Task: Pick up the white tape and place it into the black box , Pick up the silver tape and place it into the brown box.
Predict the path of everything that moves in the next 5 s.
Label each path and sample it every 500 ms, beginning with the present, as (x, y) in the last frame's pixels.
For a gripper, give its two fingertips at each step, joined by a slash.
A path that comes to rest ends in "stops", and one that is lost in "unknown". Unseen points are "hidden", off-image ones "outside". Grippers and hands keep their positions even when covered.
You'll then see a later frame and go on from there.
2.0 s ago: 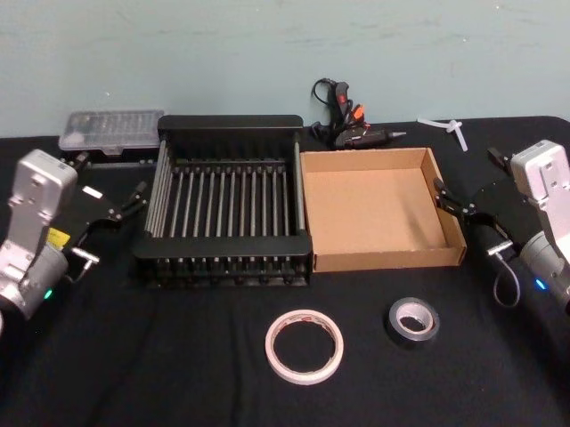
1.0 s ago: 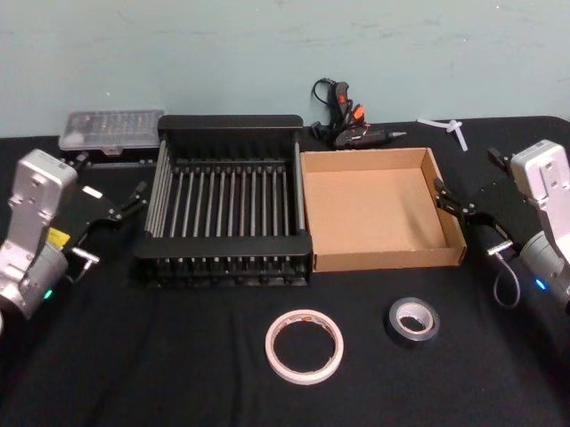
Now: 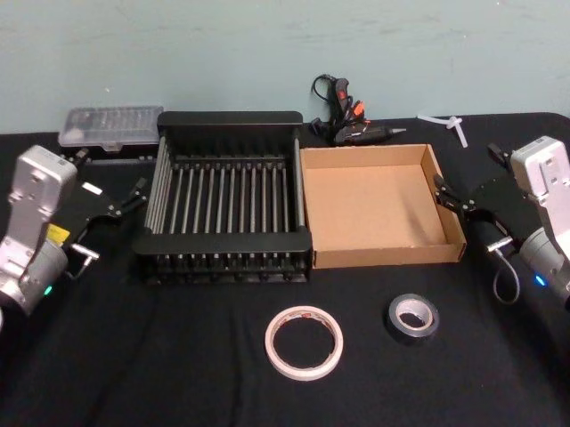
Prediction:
robot's right gripper: (438, 172)/(489, 146) (438, 173)/(489, 146) (435, 190)/(485, 163) (429, 233)/(477, 202) (427, 278)/(474, 247) (428, 311)/(474, 281) (419, 309)/(465, 281) (408, 302)/(453, 276) (405, 303)/(450, 277) (406, 303)/(452, 278) (412, 299)/(444, 281)

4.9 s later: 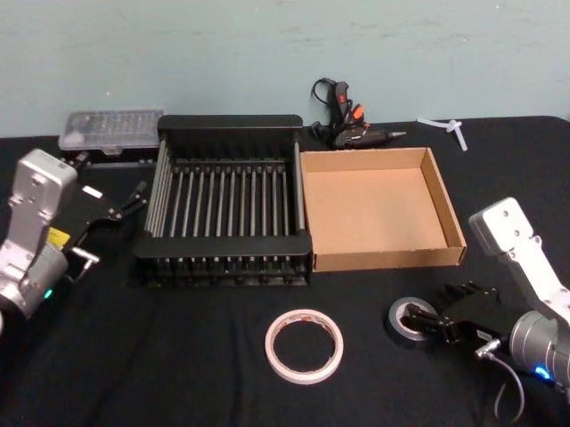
silver tape roll: (413, 320) (416, 313) (415, 308) (415, 294) (407, 238) (397, 194) (390, 184) (388, 190) (389, 193) (390, 203) (390, 203)
robot's right gripper: (410, 300)/(447, 280) (423, 294)/(436, 286) (427, 293)/(434, 289) (425, 276)/(432, 272) (424, 211)/(432, 207) (412, 168)/(419, 164) (399, 162)/(406, 158) (396, 172)/(403, 168) (397, 171)/(404, 167) (384, 176)/(412, 160) (376, 182)/(422, 155)

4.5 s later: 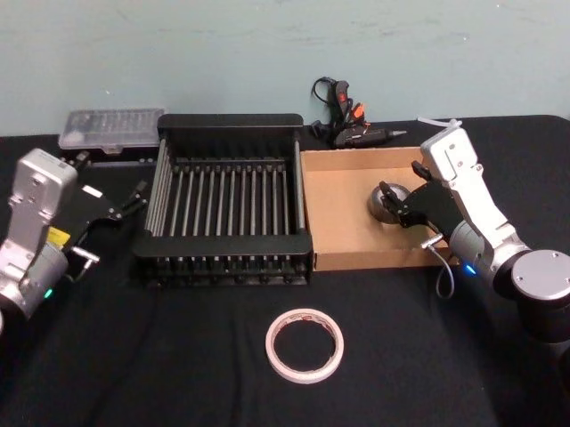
robot's right gripper: (384, 176)/(412, 160) (376, 182)/(422, 155) (380, 184)/(425, 158) (388, 214)/(431, 183) (378, 269)/(415, 232) (349, 294)/(386, 255) (320, 311)/(355, 269) (307, 318)/(342, 277) (304, 325)/(338, 284) stops

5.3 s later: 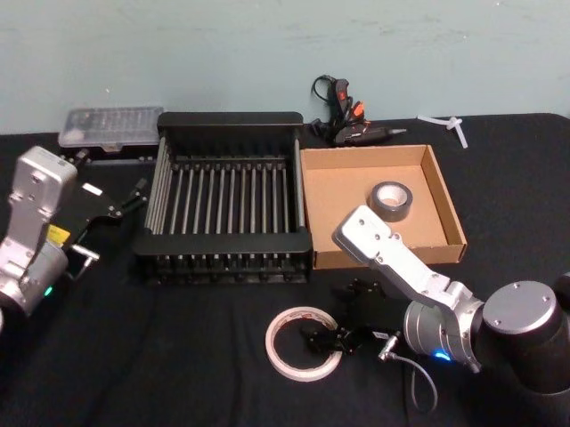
white tape roll: (305, 345) (305, 345) (309, 345) (308, 344) (307, 332) (300, 294) (280, 237) (261, 201) (248, 183) (247, 184) (251, 192)
robot's right gripper: (303, 325)/(334, 287) (311, 316)/(326, 297) (319, 309)/(323, 304) (317, 309)/(320, 305) (318, 291)/(321, 287) (315, 257)/(319, 252) (296, 200)/(300, 195) (278, 160)/(282, 156) (263, 151)/(268, 147) (263, 155)/(267, 151) (258, 157)/(269, 147)

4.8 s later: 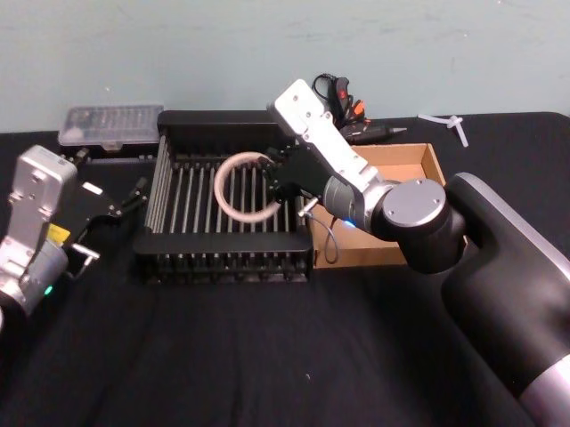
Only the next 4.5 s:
white tape roll: (248, 187) (256, 203) (259, 209) stops
robot's right gripper: (262, 155)/(267, 150) (251, 162)/(274, 141) (243, 169)/(282, 134) (264, 157)/(306, 122) (332, 156)/(378, 122) (386, 172)/(434, 138) (393, 190)/(439, 156) stops

